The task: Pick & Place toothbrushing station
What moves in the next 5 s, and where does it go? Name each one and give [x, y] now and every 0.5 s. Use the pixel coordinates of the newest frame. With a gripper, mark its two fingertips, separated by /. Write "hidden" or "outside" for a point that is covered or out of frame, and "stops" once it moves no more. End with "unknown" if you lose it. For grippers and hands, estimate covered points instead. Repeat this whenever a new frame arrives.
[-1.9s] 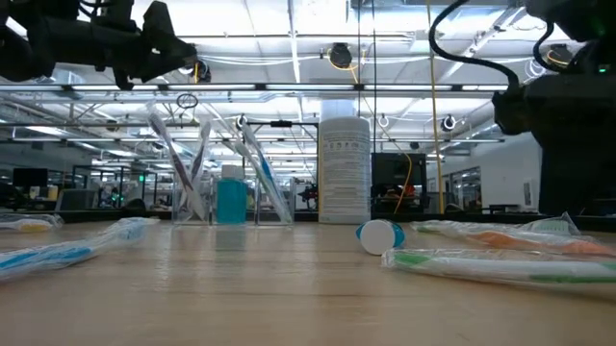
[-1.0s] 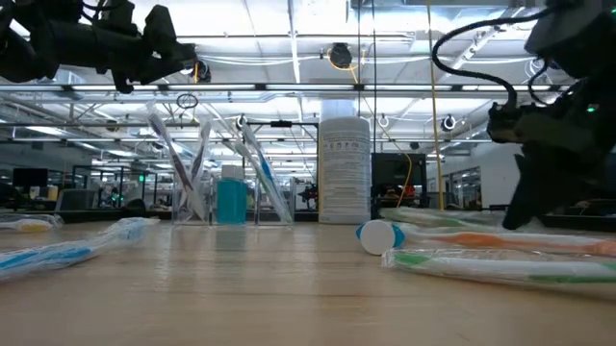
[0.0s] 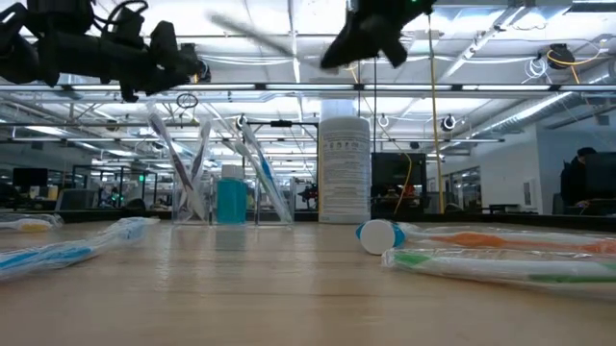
wrapped pale green toothbrush: [274, 45] [281, 132] [291, 145] [278, 158] [278, 155] [281, 158] [288, 168] [293, 171] stops
robot's left gripper: [192, 77]/[202, 68] [194, 104]/[204, 94] [196, 107]/[206, 95] [197, 107]/[206, 95] [196, 108]/[206, 95] [196, 108]/[206, 95] [200, 106]/[208, 93] [203, 101]/[210, 87] [207, 3]/outside outside [108, 38]/outside
robot's right gripper: [328, 66]/[328, 66] [332, 94]/[331, 93] [326, 88]/[325, 88] [308, 107]/[307, 106] [311, 120]/[305, 113] [297, 106]/[293, 94] [302, 121]/[297, 109] [302, 119]/[298, 108] [283, 82]/[284, 76] [286, 93]/[286, 88] [288, 99]/[288, 94]

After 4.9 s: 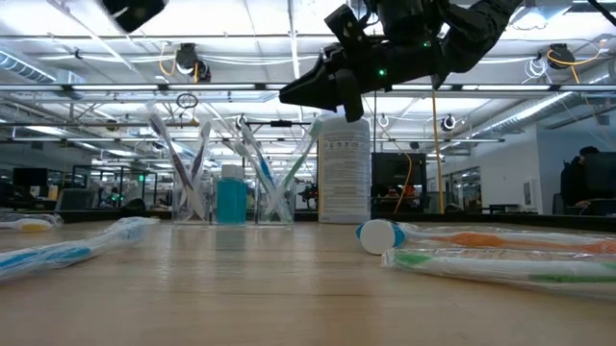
wrapped toothbrush with yellow bristles: [10, 223] [10, 223] [10, 223] [10, 223] [10, 224] [33, 199] [92, 136] [151, 74] [189, 55] [196, 103] [203, 150]
robot's left gripper: [163, 4]/outside outside outside outside outside outside [81, 165]/[81, 165] [202, 45]/[202, 45] [222, 3]/[222, 3] [220, 75]/[220, 75] [214, 111]/[215, 111]

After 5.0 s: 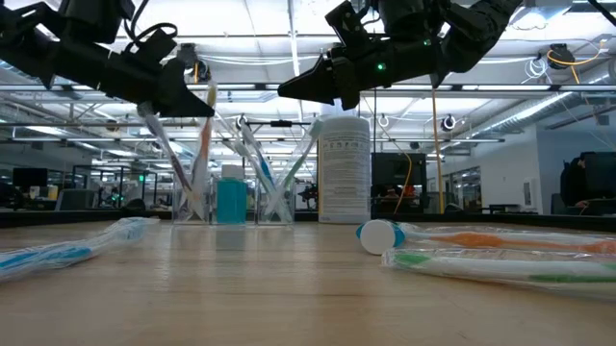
wrapped toothbrush with yellow bristles: [203, 150] [206, 158] [210, 166] [212, 171] stops
robot's left gripper: [214, 111]/[215, 111] [213, 117]/[217, 115] [210, 120]/[217, 118] [210, 120]/[217, 118] [211, 120]/[217, 118] [211, 120]/[218, 118] [210, 124]/[216, 123] [209, 50]/[212, 42] outside outside outside
robot's right gripper: [286, 92]/[287, 90] [286, 92]/[287, 90] [285, 91]/[286, 89] [287, 97]/[288, 94] [287, 97]/[288, 94] [286, 93]/[287, 89] [290, 98]/[292, 94] [289, 98]/[291, 93] [287, 92]/[289, 92] [348, 100]/[350, 107] [430, 172]/[434, 178]

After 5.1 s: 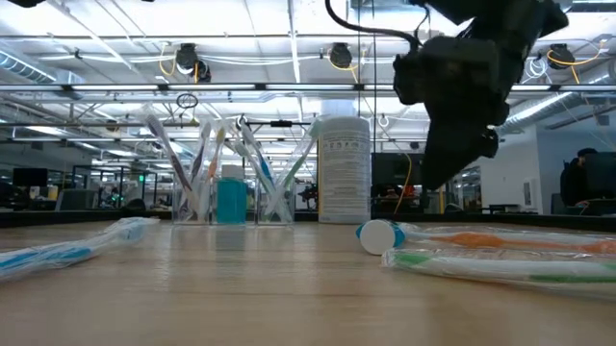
wrapped orange toothbrush: [513, 240] [512, 241] [511, 241] [511, 241] [510, 241] [503, 241] [492, 236] [459, 190] [411, 117] [364, 44] [346, 15]
robot's left gripper: outside outside outside outside outside outside outside outside outside [284, 12]/outside [353, 34]/[356, 21]
robot's right gripper: [433, 173]/[437, 178] [459, 220]/[460, 226] [434, 210]/[433, 215] [436, 217]/[436, 217] [420, 199]/[420, 201] [433, 220]/[430, 225] [421, 237]/[420, 238] [378, 150]/[378, 150] outside outside outside

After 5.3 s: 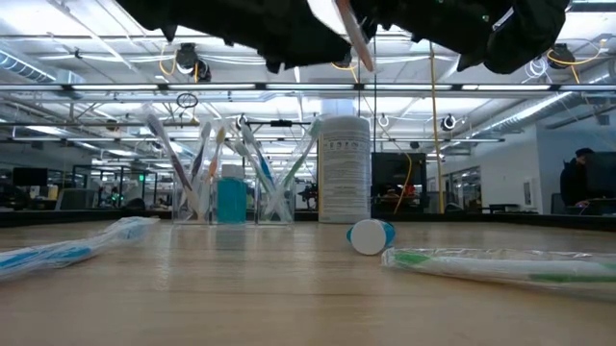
wrapped orange toothbrush: [346, 16] [347, 20] [348, 21] [331, 29] [307, 44] [304, 61] [300, 65] [306, 62] [306, 62] [304, 63] [326, 91]
robot's left gripper: [343, 55]/[349, 46] [348, 26]/[351, 12] [349, 20]/[350, 16] [345, 35]/[346, 34] [311, 50]/[311, 50] [311, 71]/[311, 71] [300, 85]/[301, 84] [310, 73]/[310, 73] [312, 71]/[312, 70] [292, 85]/[296, 81] [229, 58]/[236, 54]
robot's right gripper: outside outside outside outside [315, 1]/[313, 23] [298, 24]/[299, 46] [308, 18]/[302, 42] [301, 17]/[300, 38] [299, 31]/[299, 34] [299, 39]/[299, 40] [320, 79]/[320, 80]

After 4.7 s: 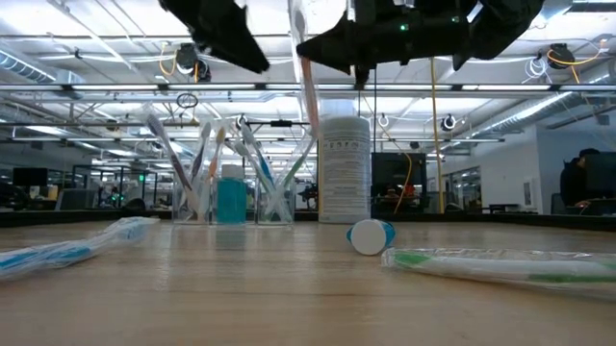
wrapped pale green toothbrush: [293, 171] [293, 171] [290, 171] [287, 173] [293, 173] [299, 174] [303, 177] [306, 179] stops
wrapped toothbrush with yellow bristles: [212, 171] [212, 171] [212, 171] [212, 171] [215, 171] [224, 171] [232, 170] stops
wrapped orange toothbrush: [305, 65] [340, 108] [316, 147] [292, 125] [289, 144] [290, 161] [296, 169] [303, 167] stops
clear acrylic toothbrush holder: [233, 201] [233, 201] [233, 201] [233, 201] [236, 201] [244, 201] [254, 202] stops
robot's left gripper: [265, 72]/[270, 69] [226, 47]/[232, 42] [227, 45]/[233, 40] [225, 48]/[230, 44] [220, 54]/[226, 50] [218, 56]/[224, 52] [218, 56]/[224, 52] [209, 66]/[215, 63] [207, 72]/[213, 66] [170, 97]/[172, 82] [151, 146]/[157, 138]
robot's right gripper: [302, 51]/[302, 52] [336, 92]/[337, 92] [318, 127]/[319, 128] [295, 104]/[296, 105] [285, 125]/[286, 125] [289, 149]/[291, 149] [291, 158]/[295, 158] [297, 148]/[309, 144] [320, 110]/[329, 107] [328, 91]/[335, 87] [318, 79]/[321, 74]

